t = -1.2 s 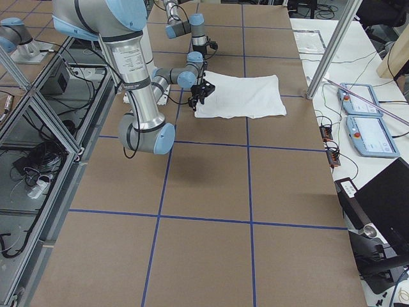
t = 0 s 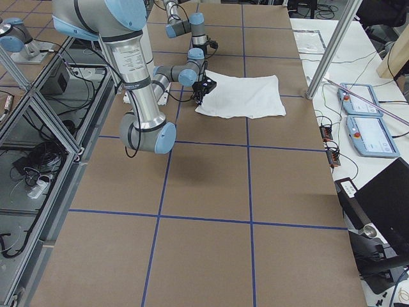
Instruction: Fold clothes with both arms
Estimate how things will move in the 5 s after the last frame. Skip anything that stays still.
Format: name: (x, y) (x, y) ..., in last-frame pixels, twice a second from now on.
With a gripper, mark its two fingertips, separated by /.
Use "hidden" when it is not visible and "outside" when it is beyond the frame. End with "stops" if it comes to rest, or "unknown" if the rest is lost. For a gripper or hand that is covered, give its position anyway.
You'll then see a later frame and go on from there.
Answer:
white cloth: (241, 96) (230, 94) (219, 92) (208, 90) (214, 92) (217, 94) (219, 94) (220, 94) stops
robot's left gripper: (204, 76)/(204, 76) (201, 70)/(201, 70) (186, 62)/(186, 63) (178, 58)/(178, 58) (196, 56)/(196, 57) (208, 58)/(209, 58) (221, 64)/(221, 64) (230, 67)/(230, 67) (232, 68)/(232, 68) (232, 67)/(234, 68) (233, 63)/(240, 65)
robot's right gripper: (201, 104)/(200, 105) (194, 96)/(194, 97) (177, 84)/(176, 85) (173, 79)/(173, 79) (191, 78)/(191, 79) (210, 85)/(209, 86) (219, 88)/(218, 89) (226, 90)/(225, 91) (230, 90)/(229, 91) (233, 89)/(230, 92) (237, 88)/(227, 97)

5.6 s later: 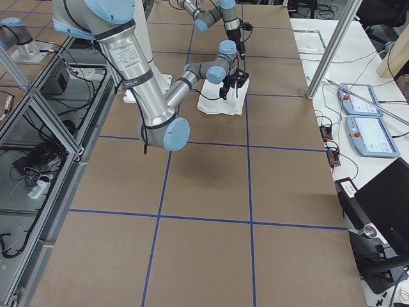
robot's left gripper: (236, 57)/(242, 60) (234, 53)/(240, 56) (232, 50)/(237, 53) (232, 50)/(237, 53) (232, 50)/(237, 53) (232, 50)/(237, 53) (232, 50)/(237, 53) (234, 47)/(239, 50) (242, 34)/(245, 38) (245, 15)/(245, 20) outside/(236, 5)
robot's right gripper: (233, 89)/(225, 99) (230, 93)/(223, 103) (231, 99)/(224, 107) (229, 103)/(227, 105) (230, 103)/(229, 104) (236, 106)/(235, 106) (236, 110)/(235, 111) (246, 108)/(241, 114) (266, 117)/(261, 129) (271, 146)/(270, 162) (252, 183)/(255, 204)

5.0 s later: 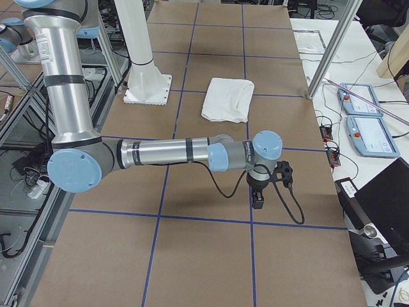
robot's left gripper: outside/(236, 5) outside outside/(229, 1) outside/(226, 3) stops
robot's right gripper: (253, 183)/(255, 204) (238, 200)/(242, 223) (227, 210)/(229, 233) (231, 202)/(231, 225) (231, 188)/(229, 211) (227, 185)/(225, 208) (226, 188)/(223, 210) stops

